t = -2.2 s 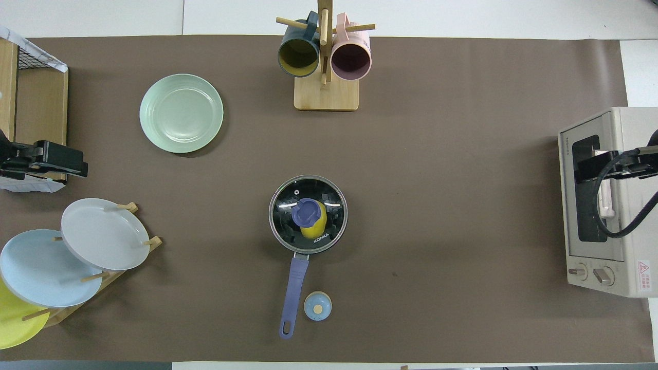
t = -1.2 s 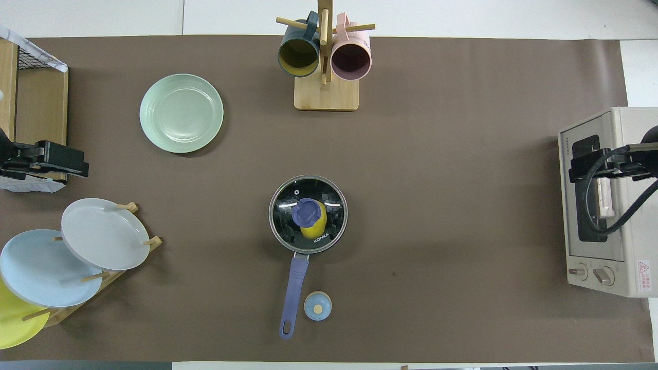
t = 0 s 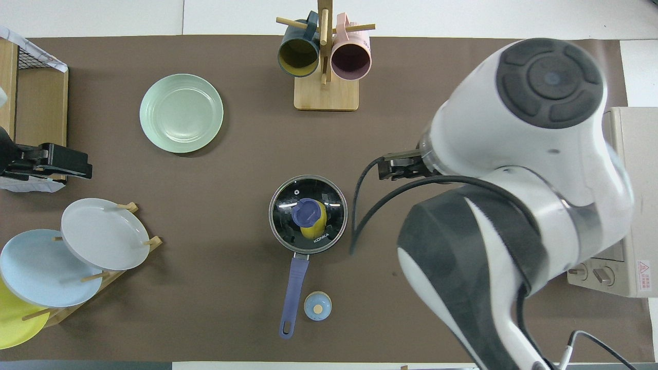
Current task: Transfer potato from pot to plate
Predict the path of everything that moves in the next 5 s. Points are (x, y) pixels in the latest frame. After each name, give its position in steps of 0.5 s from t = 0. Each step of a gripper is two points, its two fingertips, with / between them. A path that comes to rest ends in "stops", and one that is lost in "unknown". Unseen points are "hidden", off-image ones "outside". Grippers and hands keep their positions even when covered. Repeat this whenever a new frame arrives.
glass lid with blue knob: (307, 214) (307, 214) (307, 214) (307, 214) (307, 214) (308, 214) (309, 214) (310, 213) (315, 205) (418, 170) (472, 160)
robot's left gripper: (83, 170)/(22, 172) (89, 163)/(27, 164) (89, 163)/(28, 164) (91, 163)/(30, 164) (95, 165)/(34, 166) (95, 164)/(34, 165) (97, 166)/(37, 167) (102, 170)/(42, 170) (109, 169)/(48, 169) (204, 179)/(149, 186) (300, 203)/(257, 216)
robot's right gripper: (449, 168)/(397, 174) (358, 187)/(309, 188) (329, 200)/(284, 206) (328, 202)/(287, 209) (330, 206)/(290, 213) (329, 208)/(292, 214) (323, 209)/(295, 214) (321, 208)/(292, 214) (352, 187)/(322, 194) (446, 148)/(418, 160) (503, 144)/(478, 158)

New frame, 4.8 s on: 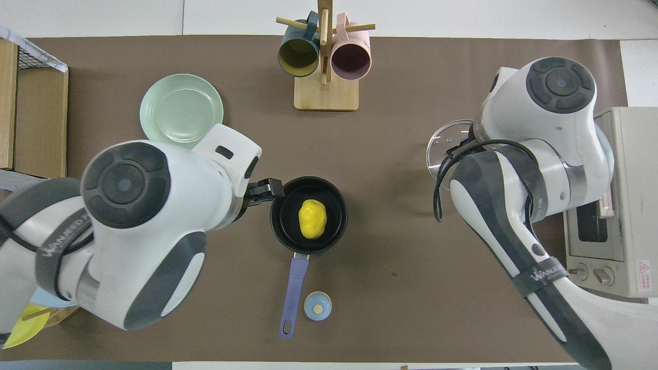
glass lid with blue knob: (463, 156) (483, 164) (487, 169) (489, 175) (487, 177) stops
yellow potato: (313, 219) (313, 219) (313, 219) (313, 219) hidden hidden hidden hidden (242, 158) (172, 116) (171, 97)
robot's left gripper: (266, 191)/(218, 203) (315, 205)/(276, 216) (322, 208)/(284, 219) (324, 209)/(288, 220) (328, 217)/(292, 227) (327, 217)/(293, 227) (322, 218)/(298, 225) (320, 214)/(294, 222) (276, 170)/(245, 180) (175, 113)/(144, 118) (181, 96)/(155, 98)
robot's right gripper: (483, 144)/(456, 157) (502, 153)/(478, 167) (507, 158)/(483, 171) (507, 164)/(484, 178) (503, 165)/(480, 178) (504, 168)/(481, 181) (509, 166)/(480, 183) (517, 157)/(482, 176) (533, 146)/(488, 162) (593, 164)/(538, 173) (606, 173)/(550, 177)

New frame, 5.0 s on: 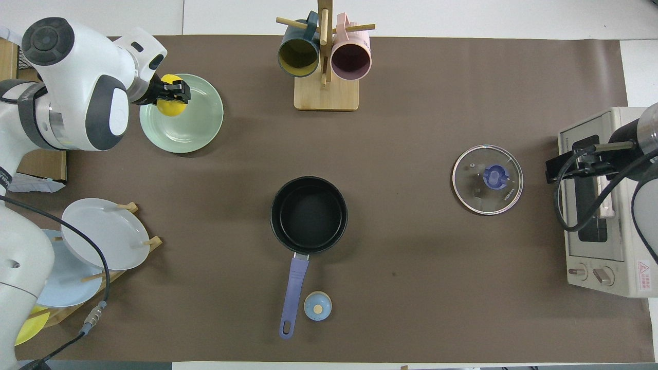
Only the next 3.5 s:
yellow potato: (172, 96) (176, 104) stops
robot's left gripper: (182, 96)/(156, 98) (186, 104)/(161, 106) (188, 109)/(160, 111) (177, 99)/(137, 101) (120, 99)/(67, 103) (90, 165)/(29, 169) (99, 166)/(39, 171) (99, 165)/(40, 169)
robot's right gripper: (606, 173)/(550, 176) (604, 173)/(549, 176) (612, 174)/(558, 175) (616, 174)/(561, 174) (628, 171)/(572, 171) stops

